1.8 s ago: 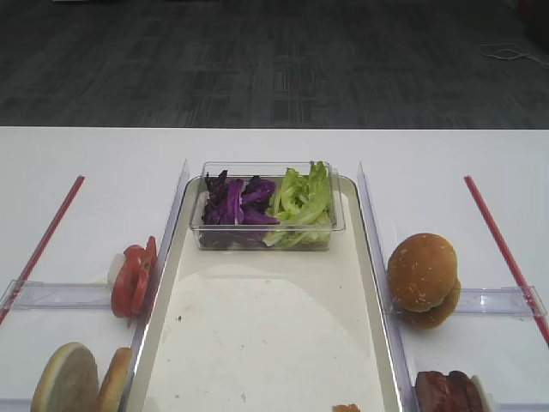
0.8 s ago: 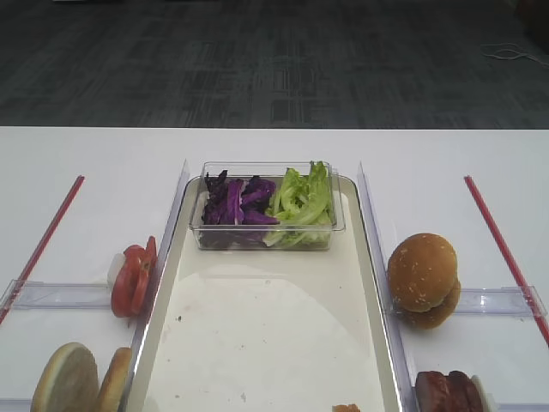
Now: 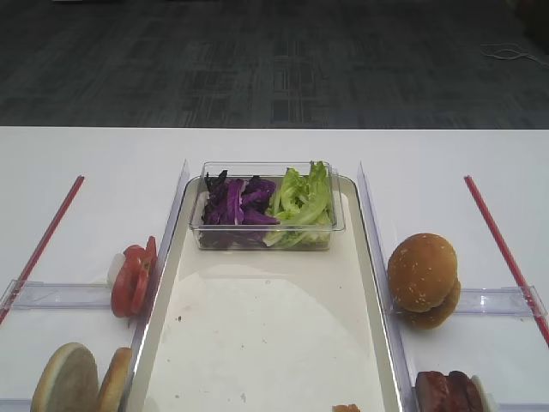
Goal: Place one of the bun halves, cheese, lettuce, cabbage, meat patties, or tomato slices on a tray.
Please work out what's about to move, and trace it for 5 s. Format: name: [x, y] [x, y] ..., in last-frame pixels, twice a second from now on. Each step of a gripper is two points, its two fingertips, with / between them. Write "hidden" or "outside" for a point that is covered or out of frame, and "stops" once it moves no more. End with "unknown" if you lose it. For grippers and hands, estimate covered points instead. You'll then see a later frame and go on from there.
black robot gripper: outside outside outside outside outside outside outside outside outside [6, 391]/[0, 382] [35, 367]/[0, 359]

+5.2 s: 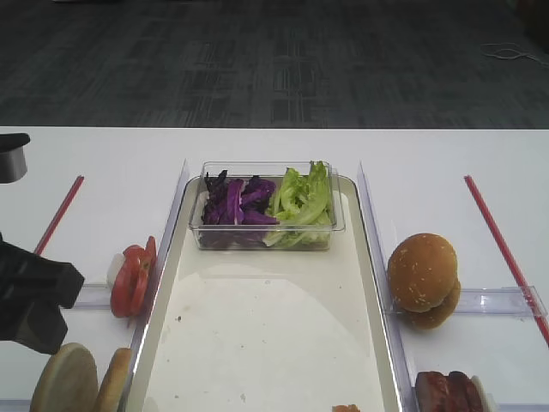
pale flat bun half: [112, 389] [112, 389] [112, 389] [112, 389] [112, 389] [112, 389] [108, 392] [101, 397] [98, 398] [97, 397] [97, 389]
black robot gripper: [52, 353]/[0, 345] [96, 383]/[34, 373] [128, 390]/[71, 380] [138, 400]/[87, 390] [136, 396]/[87, 386] [130, 392]/[88, 384] [122, 394]/[91, 387] [113, 395]/[95, 391] [110, 396]/[95, 391] [109, 393]/[94, 389] [110, 383]/[94, 379]

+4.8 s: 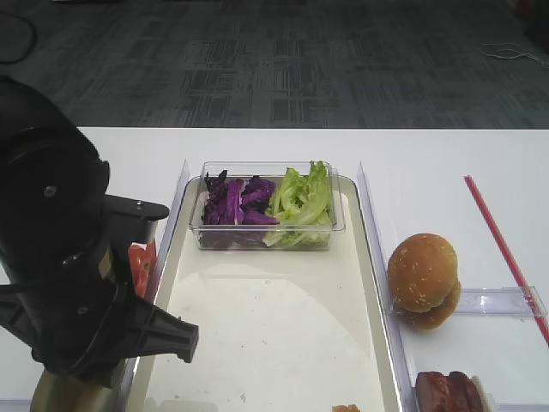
pale flat bun half: [97, 394] [97, 381] [109, 348] [136, 325] [174, 315] [214, 321] [253, 304] [275, 318] [275, 332] [272, 343] [272, 346]
black robot gripper: [110, 388]/[94, 384] [110, 377]/[94, 371] [120, 337]/[104, 333] [145, 314]/[129, 309] [178, 301]/[161, 299] [212, 304]/[194, 305] [240, 281]/[224, 292] [261, 294]/[245, 307] [262, 310]/[246, 323] [261, 321]/[246, 333] [264, 323]/[243, 337]

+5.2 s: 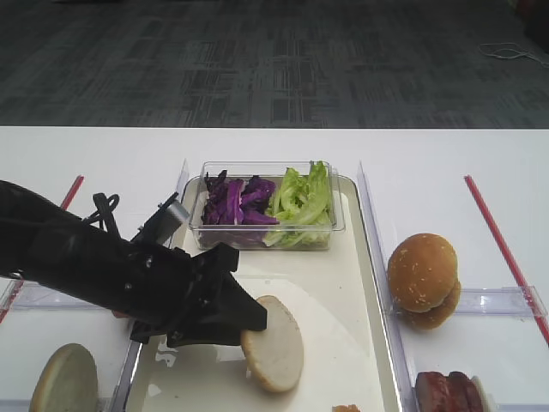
pale flat bun half: [272, 344] [285, 366] stops
black robot gripper: [266, 320]/[241, 338] [270, 318]/[237, 339] [268, 323]/[235, 342] [254, 337]/[218, 354] [230, 356]/[188, 370] [205, 354]/[160, 362] [180, 342]/[132, 342] [154, 306]/[104, 303] [128, 296]/[75, 288] [86, 275]/[32, 262] [46, 260]/[9, 249]

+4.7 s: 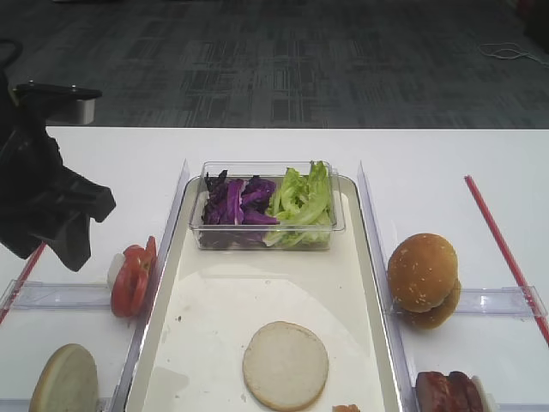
black robot gripper: [76, 270]/[23, 258] [28, 255]/[1, 244] [0, 251]/[0, 239] outside outside outside outside outside outside outside outside

